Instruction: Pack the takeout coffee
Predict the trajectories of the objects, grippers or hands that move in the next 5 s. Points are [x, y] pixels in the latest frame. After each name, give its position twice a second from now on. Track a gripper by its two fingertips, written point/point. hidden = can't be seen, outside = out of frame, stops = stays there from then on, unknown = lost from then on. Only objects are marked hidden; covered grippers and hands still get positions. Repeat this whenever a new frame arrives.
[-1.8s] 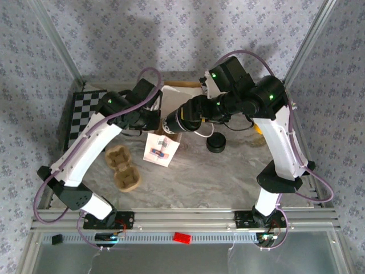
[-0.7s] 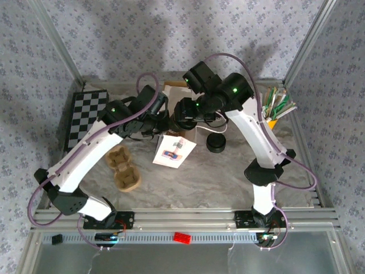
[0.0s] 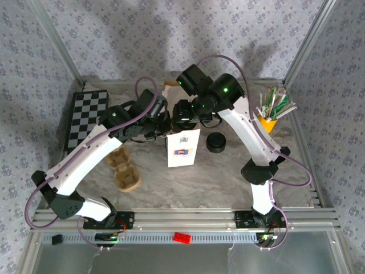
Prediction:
white paper bag: [182, 129] [182, 131] [182, 132] [184, 135] stops
black lidded coffee cup: [184, 122] [185, 125] [185, 127] [186, 131] hidden hidden hidden hidden hidden hidden hidden
robot's right gripper: [179, 118]/[194, 119] [179, 124]/[193, 123] [179, 127]/[193, 126] [179, 131]/[192, 129] [177, 137]/[191, 135] [180, 139]/[193, 137] stops

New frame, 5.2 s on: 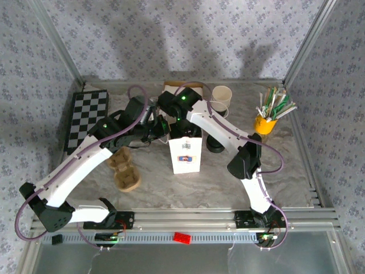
robot's right gripper: [180, 143]/[193, 139] [181, 146]/[194, 142] [183, 147]/[195, 143] [183, 147]/[195, 143] [182, 147]/[195, 143] [183, 147]/[196, 143] stops

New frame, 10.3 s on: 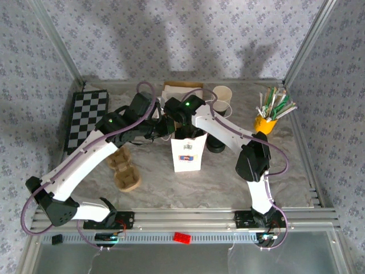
robot's right gripper: [184, 146]/[197, 144] [184, 146]/[197, 145] [185, 147]/[197, 145] [184, 146]/[198, 145] [183, 145]/[200, 143] [183, 144]/[201, 141] [182, 144]/[203, 141] [182, 144]/[203, 141] [182, 143]/[204, 139] [181, 141]/[204, 138] [181, 137]/[203, 134]

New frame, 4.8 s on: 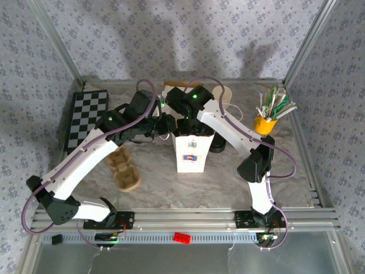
robot's left gripper: [168, 126]/[174, 125] [167, 126]/[173, 124] [166, 125]/[173, 123] [165, 124]/[172, 122] [163, 120]/[170, 118] [154, 115]/[161, 113] [149, 105]/[158, 104] [146, 101]/[155, 100] [141, 102]/[150, 101] stops
robot's right gripper: [181, 138]/[204, 135] [183, 135]/[202, 133] [184, 132]/[199, 130] [184, 127]/[200, 126] [188, 123]/[203, 123] [200, 114]/[214, 116] [256, 106]/[270, 113] [275, 110]/[284, 116] [274, 111]/[281, 115] [276, 108]/[280, 110] [280, 105]/[281, 105]

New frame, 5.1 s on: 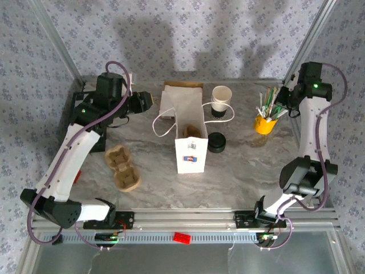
green wrapped straw: [274, 103] [279, 100] [246, 99] [214, 98] [196, 114] hidden hidden hidden hidden hidden hidden
robot's left gripper: [140, 100]/[149, 99] [138, 101]/[147, 99] [136, 110]/[145, 108] [133, 113]/[142, 111] [130, 115]/[139, 112] [127, 115]/[136, 111] [139, 116]/[147, 111] [153, 115]/[160, 110] [159, 114]/[164, 110] [160, 113]/[163, 110] [162, 114]/[162, 114]
robot's right gripper: [281, 103]/[282, 103] [282, 98]/[282, 98] [250, 94]/[250, 94] [221, 89]/[221, 89] [208, 105]/[209, 105] [201, 104]/[211, 103] [242, 102]/[254, 109] [242, 103]/[254, 111] [243, 104]/[255, 112] stops

